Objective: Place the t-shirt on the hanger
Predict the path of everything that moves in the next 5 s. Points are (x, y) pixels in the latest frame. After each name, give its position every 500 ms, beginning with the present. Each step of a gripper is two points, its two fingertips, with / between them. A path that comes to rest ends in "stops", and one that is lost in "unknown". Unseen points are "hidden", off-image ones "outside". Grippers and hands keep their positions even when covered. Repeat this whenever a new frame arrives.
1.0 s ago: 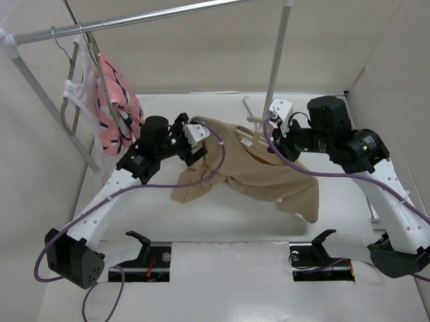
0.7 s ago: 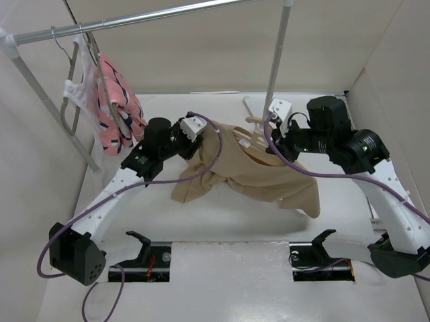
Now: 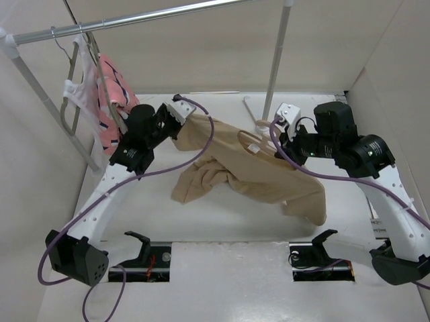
tan t-shirt: (249, 168) (250, 172) (252, 179) (248, 183) (240, 181) (236, 179) (238, 174) (243, 158) (247, 123) (255, 85) (256, 73)
beige hanger: (262, 154) (262, 156) (259, 159) (244, 161) (239, 160) (240, 160) (240, 153) (241, 130) (247, 82) (260, 43) (265, 31)
robot's left gripper: (185, 113)/(186, 114) (185, 109)/(186, 111) (193, 117)/(200, 137) (210, 133)/(211, 158) (210, 150)/(210, 153) (211, 153)/(211, 156) (211, 153)/(211, 156) (204, 118)/(213, 146) (179, 102)/(201, 126) (183, 113)/(203, 136) (182, 116)/(202, 139)
robot's right gripper: (275, 153)/(276, 153) (275, 158)/(275, 158) (271, 161)/(271, 161) (256, 161)/(256, 161) (249, 158)/(249, 158) (268, 166)/(280, 143) (270, 164)/(272, 160) (273, 143)/(274, 141) (277, 100)/(279, 99) (286, 69)/(288, 67) (283, 61)/(285, 60)

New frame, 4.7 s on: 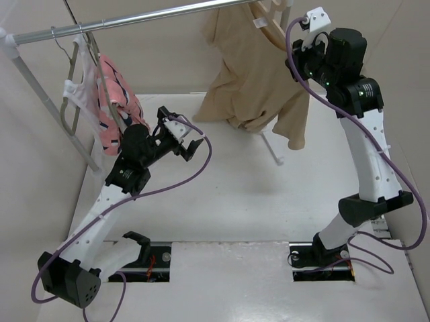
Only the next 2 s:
beige hanger: (267, 29) (264, 34) stops
robot's left gripper: (183, 115)/(203, 138) (183, 118)/(202, 141) (185, 134)/(203, 155) (177, 156)/(197, 170) (170, 164)/(192, 176)
robot's right gripper: (288, 60)/(290, 59) (275, 64)/(287, 59) (306, 91)/(338, 80) (299, 150)/(326, 145) (293, 183)/(315, 187)

